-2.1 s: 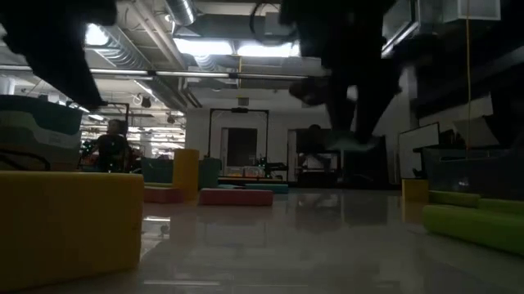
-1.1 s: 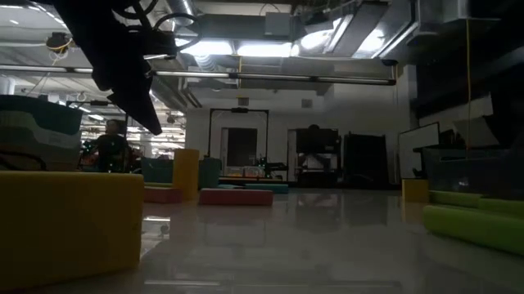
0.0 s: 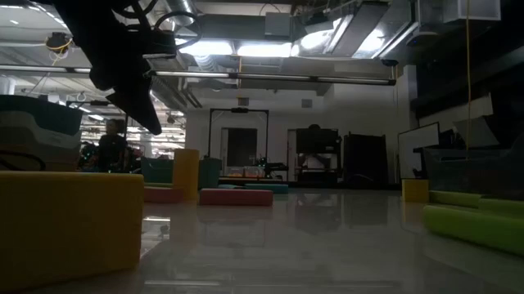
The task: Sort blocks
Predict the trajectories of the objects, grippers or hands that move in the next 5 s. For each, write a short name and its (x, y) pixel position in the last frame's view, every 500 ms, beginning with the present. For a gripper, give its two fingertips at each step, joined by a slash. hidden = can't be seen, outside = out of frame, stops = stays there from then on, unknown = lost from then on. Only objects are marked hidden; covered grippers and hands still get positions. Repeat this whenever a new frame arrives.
robot's left gripper: (159, 130)/(160, 133) (160, 130)/(160, 133) (160, 130)/(160, 133) (160, 130)/(160, 133) (160, 130)/(160, 133) (162, 129)/(162, 133) (157, 165)/(153, 171) (155, 184)/(151, 189) (164, 173)/(161, 177) (154, 189)/(149, 193) (151, 191)/(149, 193)
robot's right gripper: outside outside outside outside outside outside outside outside outside outside (504, 20)/(462, 24)

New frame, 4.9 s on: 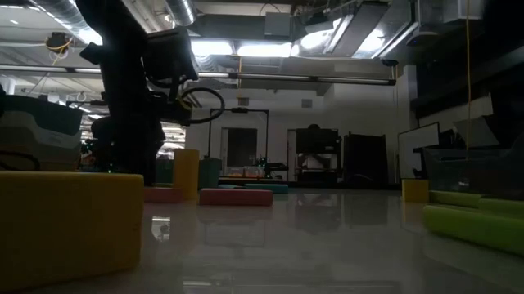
green block: (154, 186) (143, 150) (26, 41) hidden hidden hidden hidden hidden hidden hidden hidden
yellow cylinder block: (186, 175) (186, 175) (186, 175) (186, 175) (186, 175) (186, 175) (186, 175) (171, 145) (184, 129) (195, 143) hidden
robot's left gripper: (151, 191)/(148, 193) (132, 150)/(130, 149) outside outside outside outside outside outside outside outside outside
robot's right gripper: outside/(493, 27) (410, 57)/(389, 47) (354, 54)/(347, 48) (277, 83)/(280, 90) (233, 116)/(239, 125) (187, 136)/(199, 143) (174, 165)/(188, 167) (170, 142)/(178, 144) (168, 101)/(177, 103) (193, 116)/(204, 119) (193, 93)/(203, 96)

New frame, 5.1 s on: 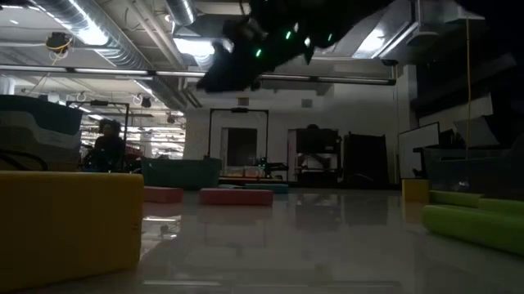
red block: hidden hidden hidden hidden hidden hidden (177, 133) (229, 98) (261, 70) (265, 65) (264, 66)
robot's left gripper: outside outside outside outside outside outside (141, 162)/(132, 158) (260, 100)/(257, 87) (287, 67)/(283, 52) stops
robot's right gripper: (198, 80)/(207, 84) (256, 35)/(258, 43) (283, 28)/(279, 38) (290, 10)/(283, 23) (290, 10)/(283, 23) (312, 16)/(302, 28) outside/(359, 4) (368, 21)/(350, 26) (317, 29)/(304, 26) (308, 14)/(290, 17) (279, 48)/(266, 42)

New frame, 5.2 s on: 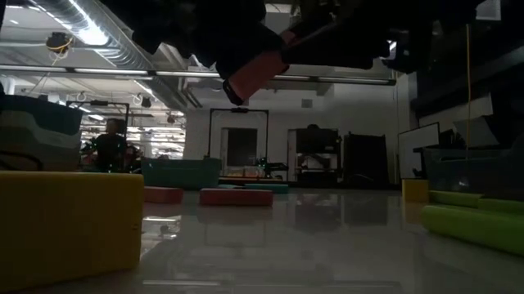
red block: (264, 66) (263, 67) (274, 71) (343, 82) (427, 107) (486, 132) hidden hidden hidden hidden hidden
red block: (156, 195) (156, 195) (156, 195) (156, 195) (156, 195) (156, 195) (156, 195) (156, 195) (163, 186) (187, 158) (254, 79)
red block: (236, 197) (236, 197) (236, 197) (236, 197) (236, 197) (236, 197) (236, 197) (236, 197) (241, 197) (248, 198) (248, 198)
robot's left gripper: (285, 65)/(281, 49) (285, 64)/(281, 48) (289, 74)/(287, 46) (272, 101)/(269, 72) (245, 123)/(236, 95) (215, 139)/(200, 113) (194, 168)/(178, 158) (162, 189)/(141, 192) (145, 202)/(134, 204) (186, 164)/(177, 155) (253, 98)/(246, 84)
robot's right gripper: (282, 57)/(268, 50) (280, 59)/(273, 55) (281, 62)/(276, 59) (358, 79)/(352, 77) (443, 90)/(438, 88) (500, 126)/(493, 123) (513, 135)/(504, 131) (506, 135)/(498, 131) (448, 137)/(442, 133) (354, 87)/(350, 87) (338, 56)/(325, 58)

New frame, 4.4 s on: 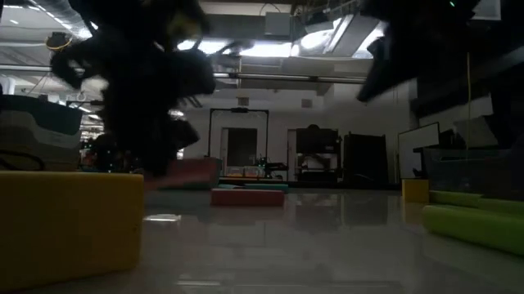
red block: (174, 174) (240, 95) (268, 62) (274, 50) (276, 45) (330, 57) (398, 74) (465, 90) (498, 121) hidden hidden
robot's left gripper: (170, 185)/(162, 181) (238, 108)/(230, 94) (270, 78)/(264, 63) (276, 69)/(269, 53) (277, 64)/(271, 48) (289, 85)/(282, 61) (289, 97)/(286, 81) (268, 130)/(263, 118) (268, 130)/(263, 119) (245, 158)/(236, 160) (245, 161)/(236, 165)
robot's right gripper: (363, 97)/(359, 97) (341, 66)/(332, 67) (309, 38)/(292, 38) (298, 32)/(280, 33) (291, 31)/(285, 31) (346, 72)/(339, 72) (457, 86)/(449, 87) (476, 83)/(471, 84) (520, 130)/(510, 126) outside/(511, 127) outside/(511, 134)

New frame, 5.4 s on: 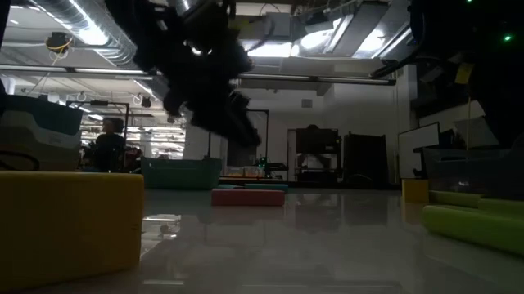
teal block: (231, 189) (231, 189) (231, 189) (222, 190) (214, 190) (243, 157) (295, 93) (321, 56) (328, 39) (333, 40) (330, 43)
robot's left gripper: (258, 146)/(249, 147) (262, 148)/(254, 148) (244, 183)/(233, 186) (236, 189)/(225, 192) (225, 202)/(217, 204) (248, 182)/(245, 179) (319, 90)/(314, 75) (349, 42)/(341, 25) (361, 20)/(353, 2) stops
robot's right gripper: outside/(511, 134) outside/(511, 134) outside/(508, 136) outside/(508, 136) (522, 146)/(503, 138) (451, 105)/(432, 102) (390, 42)/(373, 44) (369, 17)/(350, 20) (370, 4)/(348, 10) (347, 19)/(330, 22) (346, 30)/(335, 29)

